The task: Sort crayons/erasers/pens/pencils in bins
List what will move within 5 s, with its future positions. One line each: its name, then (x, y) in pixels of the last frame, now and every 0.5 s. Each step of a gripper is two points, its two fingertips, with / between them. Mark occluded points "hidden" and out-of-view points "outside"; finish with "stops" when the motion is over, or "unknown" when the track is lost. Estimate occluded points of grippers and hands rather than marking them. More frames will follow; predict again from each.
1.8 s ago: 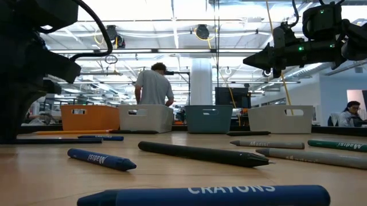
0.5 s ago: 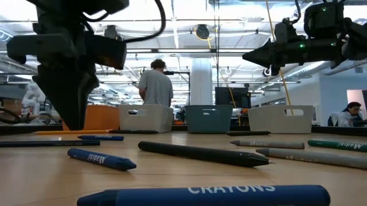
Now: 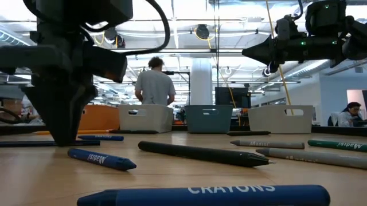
dark blue pencil: (46, 142) (46, 142) (45, 143) (44, 144) (44, 144) (44, 144) (40, 139) (52, 131) (65, 132) (74, 132) (78, 132)
robot's left gripper: (70, 144)/(65, 145) (64, 149)/(63, 150) (75, 135)/(75, 135) (49, 126)/(49, 126) outside outside outside outside (3, 152)/(3, 152) (15, 151)/(15, 151) (19, 150)/(19, 150)
robot's right gripper: (242, 52)/(242, 52) (242, 52)/(242, 52) (242, 52)/(242, 53) (242, 55)/(242, 55) (242, 54)/(242, 54) (242, 53)/(242, 53) (242, 53)/(242, 53) (241, 52)/(241, 52) (225, 78)/(225, 78) (194, 87)/(194, 87) (165, 101)/(166, 104)

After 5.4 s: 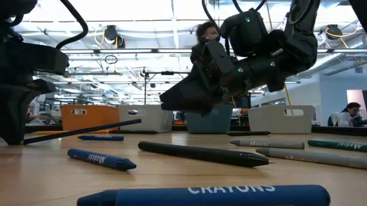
dark blue pencil: (79, 132) (80, 132) (80, 132) (81, 132) (81, 132) (81, 132) (86, 115) (148, 93) (226, 74) (261, 92) (280, 103)
robot's left gripper: (19, 150)/(19, 150) (20, 149)/(20, 149) (22, 149)/(22, 149) (24, 149)/(24, 149) (24, 148)/(24, 148) (24, 148)/(21, 149) (30, 96)/(18, 96) (79, 66)/(76, 62) (115, 52)/(114, 47) (126, 54)/(126, 50) (128, 57)/(129, 53)
robot's right gripper: (159, 100)/(161, 108) (142, 111)/(145, 118) (135, 114)/(137, 120) (132, 123)/(135, 129) (123, 126)/(125, 129) (123, 126)/(124, 127) (121, 116)/(122, 117) (174, 82)/(175, 83) (247, 67)/(248, 68) (285, 90)/(286, 90) (286, 98)/(288, 98)

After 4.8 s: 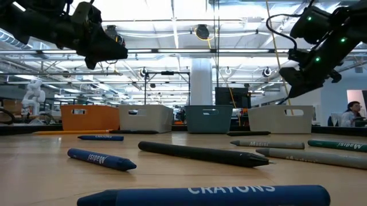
blue crayon: (101, 138) (101, 138) (101, 138) (101, 138) (101, 138) (101, 138) (101, 138) (101, 137) (109, 138) stops
robot's left gripper: (128, 56)/(128, 52) (128, 57)/(129, 53) (128, 59)/(128, 55) (120, 75)/(119, 71) (102, 98)/(102, 98) (90, 126)/(87, 126) (86, 141)/(82, 142) (78, 141)/(77, 141) (89, 135)/(89, 135) (89, 138)/(88, 138) (84, 139)/(84, 139)
robot's right gripper: (290, 96)/(292, 96) (286, 104)/(287, 104) (283, 109)/(288, 109) (279, 98)/(284, 98) (254, 71)/(254, 71) (250, 65)/(250, 65) (250, 62)/(250, 62) (250, 61)/(250, 61) (241, 75)/(241, 75) (216, 89)/(216, 89) (207, 84)/(207, 84)

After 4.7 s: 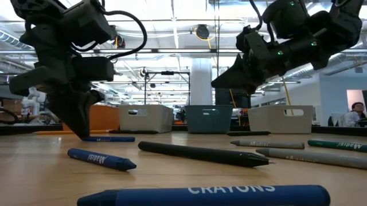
blue crayon: (108, 139) (108, 139) (109, 139) (109, 139) (109, 139) (108, 138) (103, 136) (96, 141) (111, 140) (126, 139) (157, 137)
robot's left gripper: (85, 138)/(85, 138) (81, 138)/(81, 138) (82, 134)/(82, 134) (84, 135)/(84, 135) (85, 135)/(85, 135) (82, 136)/(81, 136) (83, 140)/(82, 140) (81, 140)/(81, 140) (75, 128)/(75, 128) (106, 142)/(106, 142) (129, 120)/(129, 120)
robot's right gripper: (211, 86)/(211, 86) (207, 84)/(207, 84) (206, 82)/(207, 83) (203, 77)/(203, 78) (204, 80)/(204, 80) (182, 93)/(184, 97) (157, 108)/(161, 111) (148, 110)/(153, 116) (144, 109)/(146, 111) (159, 98)/(159, 99) (168, 109)/(170, 110)

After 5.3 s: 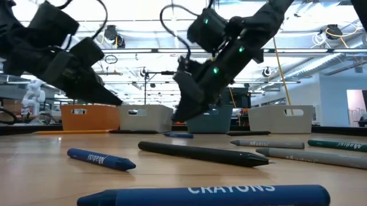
blue crayon: (178, 135) (192, 135) (196, 134) (200, 127) (207, 115) (214, 102) hidden hidden hidden hidden hidden
robot's left gripper: (121, 103)/(121, 103) (117, 97)/(117, 97) (119, 95)/(119, 95) (119, 94)/(119, 94) (119, 95)/(119, 95) (125, 94)/(125, 94) stops
robot's right gripper: (174, 122)/(180, 122) (194, 139)/(199, 139) (207, 148)/(208, 148) (205, 134)/(206, 134) (199, 82)/(200, 82) (208, 102)/(210, 102) (209, 121)/(210, 121) (205, 117)/(210, 118) (225, 83)/(225, 83) (281, 102)/(281, 102) outside

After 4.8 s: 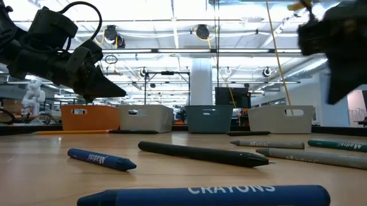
pink eraser: hidden hidden hidden hidden hidden hidden hidden hidden hidden (312, 97) (218, 80)
robot's left gripper: (125, 94)/(125, 94) (125, 94)/(125, 94) (125, 95)/(125, 94) (125, 95)/(125, 95) (123, 99)/(123, 99) (122, 101)/(122, 100) (122, 102)/(122, 101) (122, 102)/(122, 101) (122, 101)/(121, 101) (126, 89)/(125, 87) (136, 75)/(132, 64)
robot's right gripper: (332, 104)/(332, 104) outside outside outside outside outside outside outside outside (288, 90)/(290, 94) (205, 60)/(206, 65)

